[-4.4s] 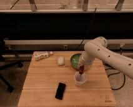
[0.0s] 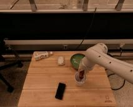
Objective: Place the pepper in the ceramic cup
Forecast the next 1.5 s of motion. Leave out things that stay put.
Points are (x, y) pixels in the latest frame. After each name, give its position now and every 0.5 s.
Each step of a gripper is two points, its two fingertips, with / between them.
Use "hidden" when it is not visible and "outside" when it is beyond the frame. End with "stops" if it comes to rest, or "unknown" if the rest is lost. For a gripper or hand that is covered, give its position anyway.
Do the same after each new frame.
red pepper: (82, 75) (82, 75) (81, 75) (79, 76)
robot's right gripper: (82, 73)/(81, 73) (82, 73)/(80, 73) (86, 75)/(76, 71) (89, 76)/(74, 70)

